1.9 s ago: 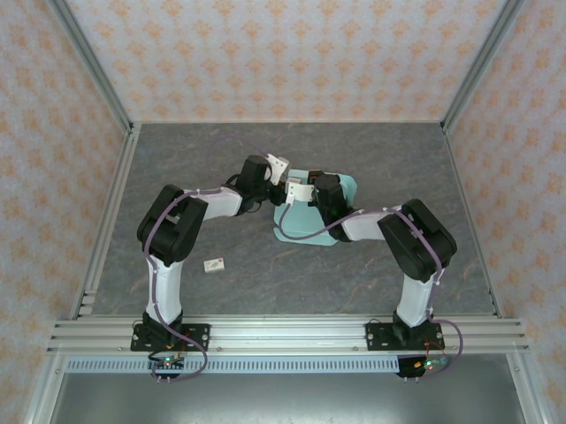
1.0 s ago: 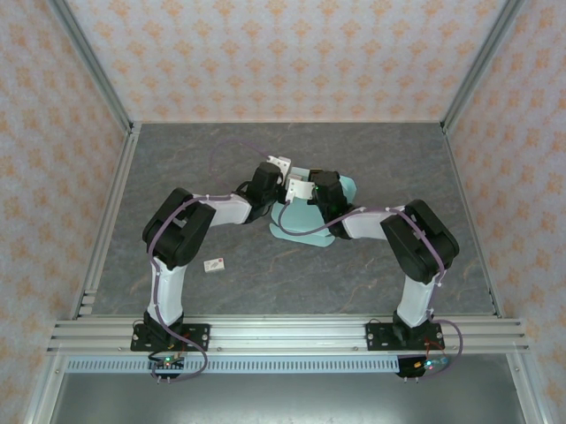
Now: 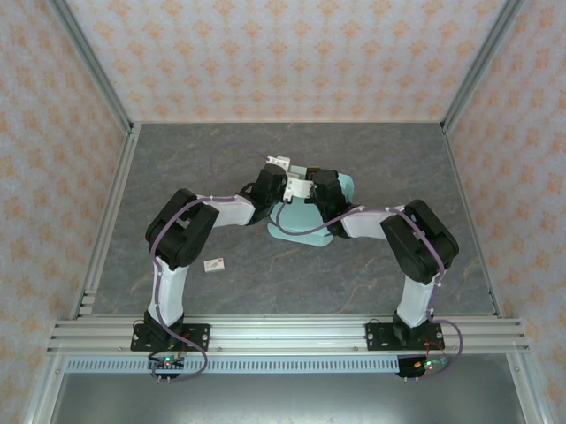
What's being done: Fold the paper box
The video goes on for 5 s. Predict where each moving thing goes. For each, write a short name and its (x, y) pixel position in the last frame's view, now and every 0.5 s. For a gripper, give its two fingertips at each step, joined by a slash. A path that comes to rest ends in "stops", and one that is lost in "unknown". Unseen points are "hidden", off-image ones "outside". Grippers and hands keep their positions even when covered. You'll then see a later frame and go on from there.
mint green paper box: (308, 204) (300, 201) (289, 199) (285, 204) stops
robot's left gripper: (286, 180)/(287, 180) (275, 176)/(277, 177) (266, 177)/(268, 178) (256, 186)/(258, 186) stops
robot's right gripper: (308, 171)/(309, 170) (306, 171)/(313, 158) (313, 167)/(332, 155) (302, 162)/(321, 163) (295, 168)/(314, 171) (293, 174)/(305, 178) (296, 172)/(304, 177) (306, 190)/(323, 195) (303, 205)/(321, 207) (304, 199)/(321, 203) (300, 195)/(312, 197)

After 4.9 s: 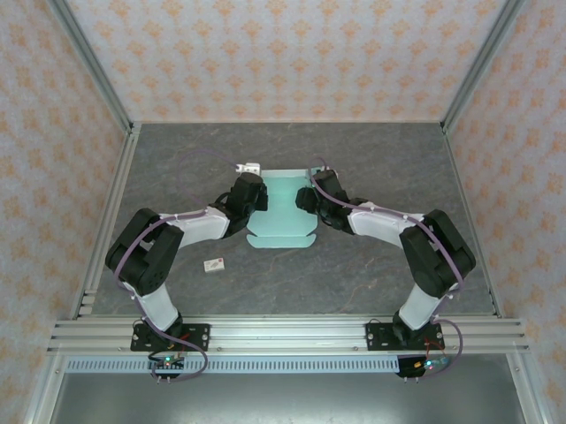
robot's right gripper: (301, 196)/(314, 199) (297, 193)/(306, 195) (295, 197)/(302, 198) (307, 199)/(322, 198) (333, 180)/(348, 179) (317, 183)/(326, 180) (324, 184)/(335, 177) (311, 193)/(321, 180) (304, 197)/(313, 183) (304, 200)/(312, 186) (302, 199)/(309, 188)

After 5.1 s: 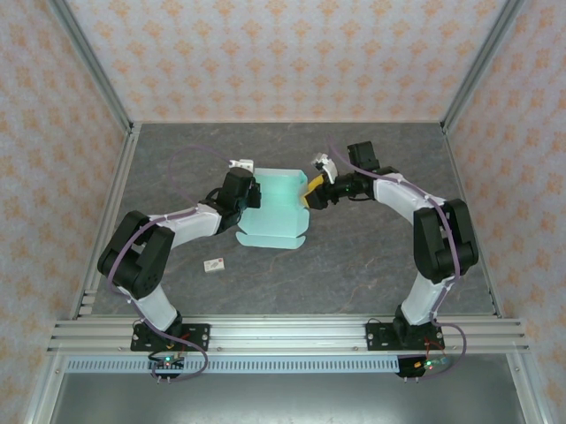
robot's right gripper: (302, 199)/(308, 189) (302, 193)/(307, 186) (298, 190)/(304, 183) (295, 186)/(302, 179) (295, 182)/(301, 178) (297, 178)/(301, 176) (300, 176)/(303, 175) (300, 174)/(303, 173) (296, 178)/(306, 176) (283, 180)/(304, 175) (308, 181)/(332, 176)

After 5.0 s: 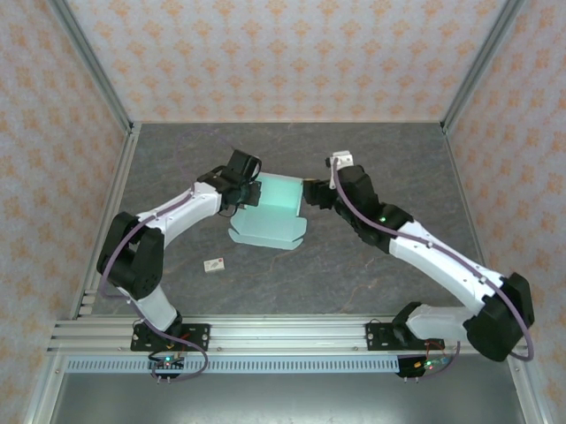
mint green paper box: (270, 212) (269, 224) (274, 229) (282, 229) (293, 227) (293, 220) (290, 218) (287, 217) stops
robot's left gripper: (248, 191)/(250, 191) (252, 213)/(253, 214) (263, 216)/(264, 217) (267, 217)/(268, 218) (289, 211)/(289, 214) (302, 210)/(300, 214) (309, 203)/(303, 216) (313, 192)/(308, 210) (291, 170)/(301, 189) (234, 226)/(254, 229) (200, 224)/(223, 220)
robot's right gripper: (309, 181)/(333, 177) (328, 207)/(351, 204) (334, 211)/(358, 209) (335, 211)/(358, 209) (343, 215)/(367, 212) (355, 218)/(380, 217) (355, 217)/(380, 216) (354, 214)/(379, 213) (336, 217)/(362, 215) (303, 210)/(326, 208) (299, 224)/(318, 224)

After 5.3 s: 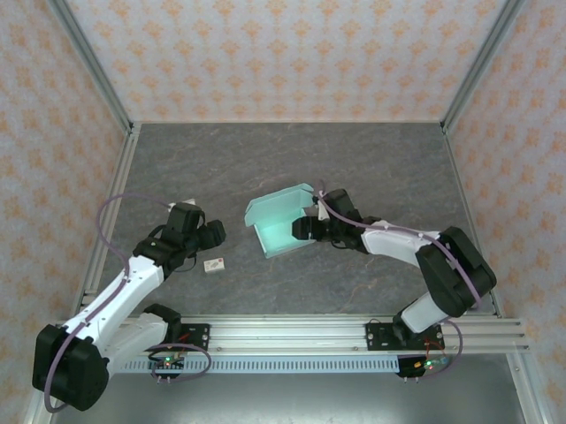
robot's left gripper: (195, 235)/(218, 229) (192, 254)/(217, 246) (200, 262)/(226, 258) (204, 265)/(224, 263) (214, 262)/(231, 261) (261, 245)/(277, 247) (279, 235)/(295, 238) (276, 231)/(292, 233) (273, 229)/(292, 231) (273, 226)/(294, 227) (251, 227)/(274, 230)
robot's right gripper: (295, 229)/(313, 229) (302, 227)/(323, 226) (305, 228)/(326, 225) (306, 227)/(327, 224) (311, 228)/(332, 226) (332, 220)/(355, 220) (338, 226)/(361, 225) (336, 229)/(359, 227) (335, 229)/(359, 228) (335, 229)/(359, 228) (320, 222)/(342, 218)

